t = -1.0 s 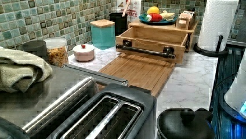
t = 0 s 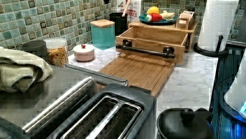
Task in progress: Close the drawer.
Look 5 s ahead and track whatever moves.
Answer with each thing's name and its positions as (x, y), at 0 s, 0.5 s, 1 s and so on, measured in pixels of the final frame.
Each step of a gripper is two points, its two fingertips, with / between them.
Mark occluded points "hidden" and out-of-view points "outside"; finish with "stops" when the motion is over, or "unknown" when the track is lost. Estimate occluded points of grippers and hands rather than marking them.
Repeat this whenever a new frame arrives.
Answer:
wooden drawer with black handle: (152, 44) (152, 44) (152, 44) (152, 44) (152, 44) (152, 44) (152, 44) (152, 43) (154, 41) (157, 38) (161, 34)
black robot gripper: (106, 4)/(107, 4) (108, 14)/(110, 14) (104, 23)/(106, 23) (107, 36)/(110, 37) (123, 52)/(125, 53) (122, 55)/(124, 55) (128, 55)/(131, 55) (132, 54)/(134, 55) (134, 52)/(136, 53) (139, 48)/(141, 48) (144, 43)/(146, 44)

